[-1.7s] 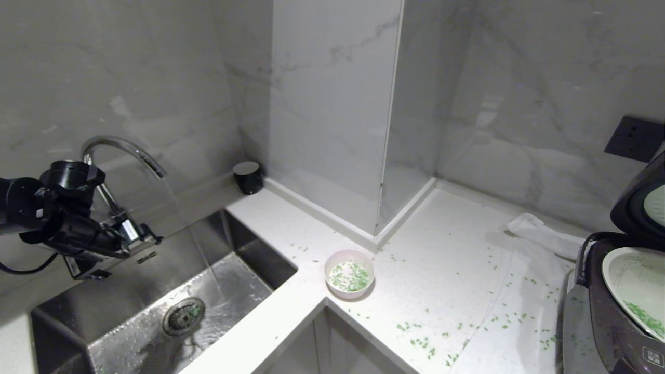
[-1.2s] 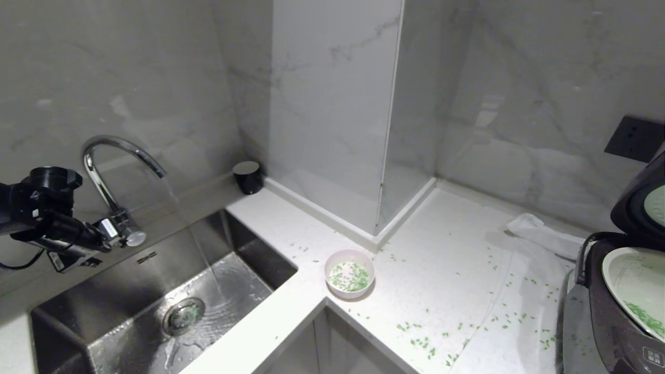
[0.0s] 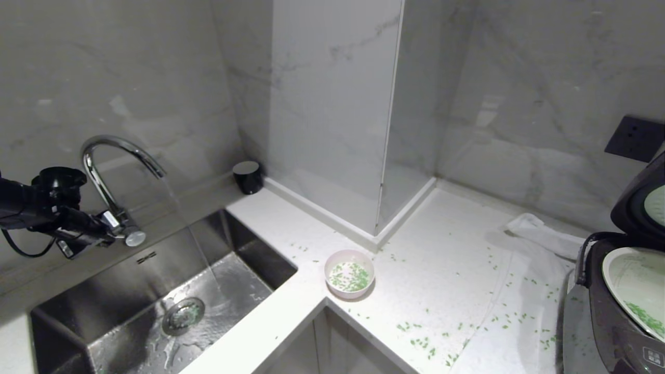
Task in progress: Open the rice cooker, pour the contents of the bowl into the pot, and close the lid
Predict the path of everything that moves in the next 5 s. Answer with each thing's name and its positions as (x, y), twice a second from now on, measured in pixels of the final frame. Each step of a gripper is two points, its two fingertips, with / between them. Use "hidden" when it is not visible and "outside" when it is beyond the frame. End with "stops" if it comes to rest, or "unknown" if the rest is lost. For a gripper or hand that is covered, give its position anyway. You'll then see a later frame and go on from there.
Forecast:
robot's left gripper: (112, 240)/(113, 239) (106, 239)/(107, 238) (106, 239)/(107, 238) (112, 246)/(114, 246) (129, 252)/(131, 251) (146, 255)/(147, 254) (107, 277)/(109, 276) (56, 295)/(59, 295) (32, 357)/(34, 357) outside outside

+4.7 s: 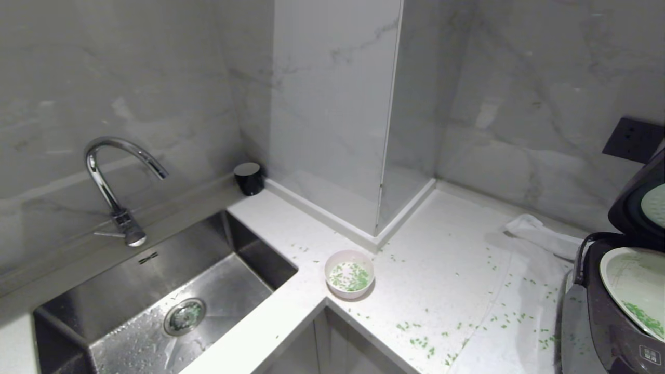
pink bowl: (349, 274) (349, 274) (349, 274) (349, 274) (348, 270) (321, 269) (249, 284) (143, 318) (63, 354) (22, 368) hidden
chrome faucet handle: (125, 237) (125, 237) (125, 237) (125, 237) (128, 233) (91, 246) (52, 261) hidden hidden hidden hidden
rice cooker lid: (657, 197) (657, 197) (657, 197) (657, 197) (653, 193) (630, 176) (551, 154) (417, 137) (333, 136) (293, 147) (260, 159)

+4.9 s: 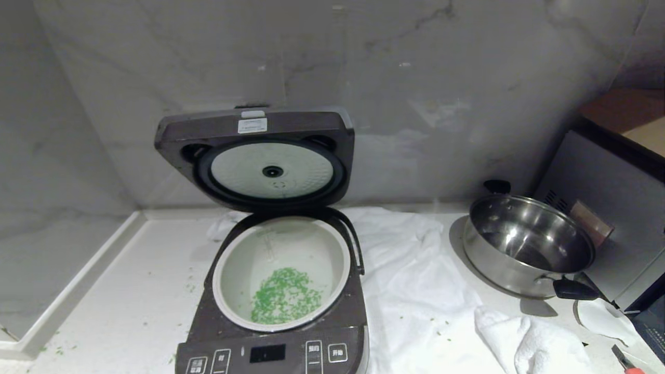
rice cooker lid: (261, 159) (259, 160) (272, 159) (283, 159) stops

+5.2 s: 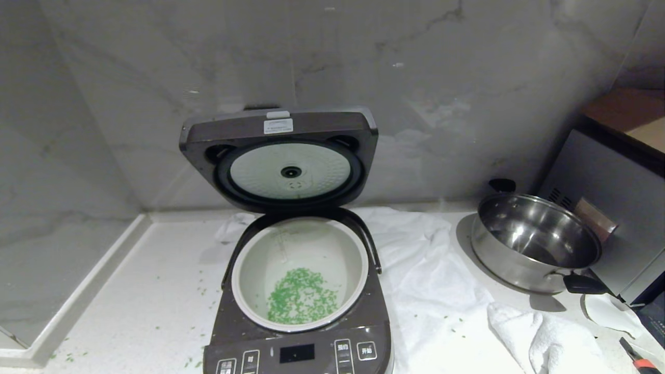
pink bowl: hidden hidden hidden hidden hidden hidden hidden hidden (143, 372) (151, 362) (155, 349)
robot's left gripper: outside outside outside outside outside outside outside outside outside outside (135, 364)/(137, 363)

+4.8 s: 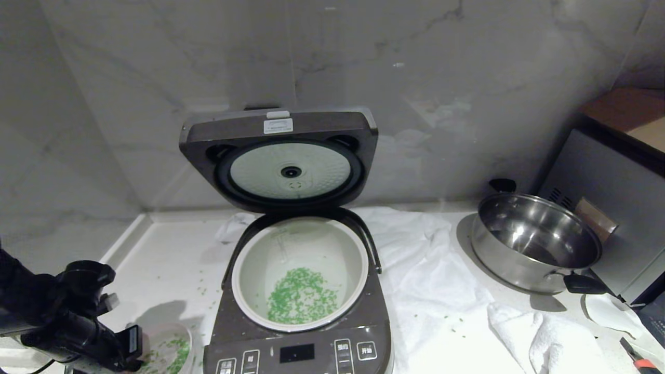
pink bowl: (155, 356) (156, 337) (153, 316) (152, 291) (153, 267) (155, 252) (160, 248) (162, 251) (164, 252) (166, 253) (171, 257)
robot's left gripper: (136, 368)/(138, 367) (133, 351)/(135, 350) (128, 329)/(130, 328) (127, 303)/(130, 302) (128, 277)/(130, 276) (131, 265)/(133, 263) (135, 261)/(137, 260) (138, 264)/(140, 263) (137, 265)/(139, 264) (139, 265)/(142, 264) (143, 269)/(145, 268)
robot's right gripper: outside outside outside outside outside outside outside (579, 176)/(579, 177) (464, 173)/(464, 174) (418, 176)/(419, 177) (385, 163)/(386, 164)

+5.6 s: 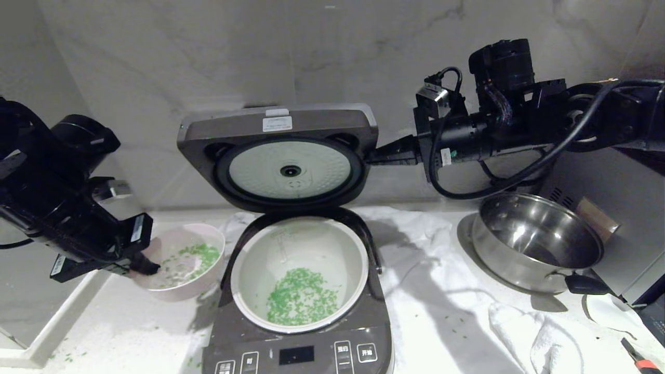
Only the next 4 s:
pink bowl: (177, 262) (185, 262) (206, 260) (246, 252) (270, 250) (286, 252) (299, 252) (299, 243) (301, 229)
rice cooker lid: (282, 157) (283, 146) stops
robot's left gripper: (152, 273)/(154, 272) (160, 273)/(163, 272) (178, 272)/(181, 271) (222, 264)/(224, 263) (250, 270)/(252, 269) (272, 262)/(274, 262) (278, 260)/(279, 260) (274, 246)/(276, 246) (279, 228)/(281, 228)
robot's right gripper: (367, 157)/(368, 158) (371, 130)/(371, 130) (372, 129)/(372, 129) (372, 130)/(372, 130) (372, 130)/(372, 131) (372, 130)/(372, 131) (371, 130)/(372, 131) (372, 127)/(373, 128) (372, 125)/(372, 126)

